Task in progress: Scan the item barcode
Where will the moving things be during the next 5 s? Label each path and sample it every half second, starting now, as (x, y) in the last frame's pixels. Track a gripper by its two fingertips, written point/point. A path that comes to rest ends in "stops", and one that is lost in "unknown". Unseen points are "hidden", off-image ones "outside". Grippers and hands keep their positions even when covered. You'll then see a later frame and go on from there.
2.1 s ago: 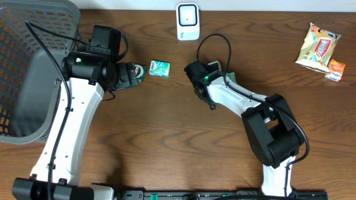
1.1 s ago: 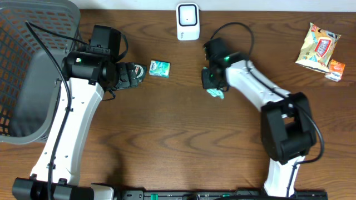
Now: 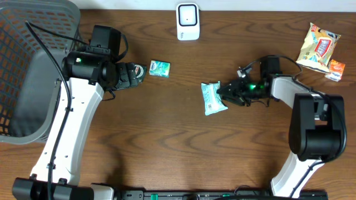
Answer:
mint green soft packet: (213, 98) (213, 98) (213, 98) (206, 87) (215, 47) (215, 46) (214, 58) (224, 74) (241, 86) (251, 94) (251, 94)
right gripper: (218, 90)/(222, 97) (216, 83)/(220, 88) (210, 88)/(214, 93) (205, 78)/(207, 82) (216, 39)/(218, 43) (218, 37)/(219, 41) (216, 49)/(218, 53) (217, 67)/(219, 72) (211, 81)/(213, 89) (215, 84)/(218, 94) (237, 75)/(238, 85)

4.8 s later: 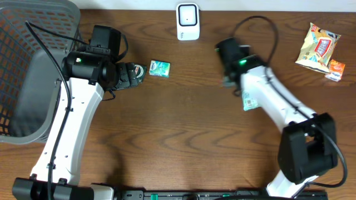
mint green soft packet: (251, 94) (251, 94) (249, 94) (243, 94) (227, 96) (217, 98) (216, 102) (216, 105) (215, 107) (213, 107) (208, 104)
right gripper: (226, 77)/(229, 85) (253, 72)/(251, 84) (247, 87)/(247, 94) (240, 94)/(241, 98) (221, 93)/(222, 100) (201, 101)/(200, 109) (203, 101)/(204, 109) (205, 100)/(208, 109) (207, 100)/(211, 110) (207, 100)/(211, 110) (201, 85)/(204, 97)

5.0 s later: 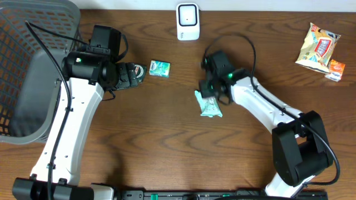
mint green soft packet: (208, 104) (208, 104) (208, 104) (207, 101) (194, 59) (190, 31) (188, 7) hidden (309, 48) (311, 73) (313, 92)
right gripper: (201, 85)/(204, 97) (201, 81)/(205, 94) (203, 94)/(207, 107) (203, 98)/(206, 109) (194, 64)/(196, 72) (190, 38)/(191, 45) (188, 14)/(188, 21) (221, 10)/(222, 18) (285, 30)/(286, 38) (282, 36)/(281, 44) (238, 39)/(234, 48)

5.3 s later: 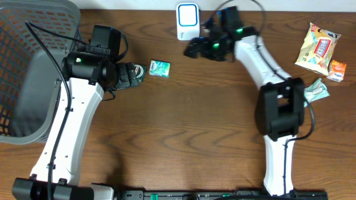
small teal tissue pack: (160, 69) (160, 70) (163, 75) (171, 83) (172, 83) hidden hidden hidden hidden hidden (303, 79)
right gripper: (191, 43)/(186, 54) (176, 52)/(175, 64) (166, 61)/(168, 74) (172, 70)/(174, 83) (170, 72)/(173, 84) (178, 40)/(180, 51) (178, 9)/(180, 20) (206, 10)/(208, 20) (241, 18)/(244, 28) (266, 25)/(266, 37) (274, 34)/(270, 50)

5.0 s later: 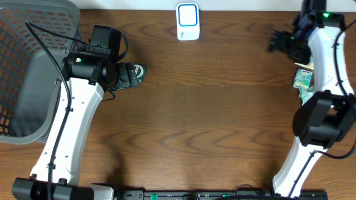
left gripper: (134, 64)/(137, 83) (134, 64)/(137, 83) (134, 64)/(137, 83) (134, 64)/(137, 83) (134, 63)/(138, 82) (135, 63)/(139, 82) (138, 63)/(140, 82) (140, 64)/(141, 82) (136, 58)/(137, 75) (133, 50)/(133, 68) (143, 56)/(142, 73)
right gripper: (274, 34)/(270, 50) (183, 36)/(181, 51) (175, 43)/(176, 62) (215, 40)/(214, 58) (244, 35)/(240, 54) stops

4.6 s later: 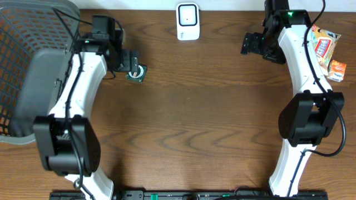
dark green box with round logo: (137, 72) (137, 72) (137, 72) (137, 72) (137, 72) (137, 72) (156, 79) (181, 87) (183, 82) (184, 79) (184, 78)
left gripper: (137, 53)/(137, 71) (145, 57)/(143, 74) (152, 62)/(149, 77) (155, 65)/(151, 80) (154, 63)/(150, 79) (152, 64)/(149, 80) (170, 73)/(167, 88) (193, 83)/(189, 98) (194, 76)/(190, 91) (189, 65)/(187, 81) (178, 56)/(177, 72)

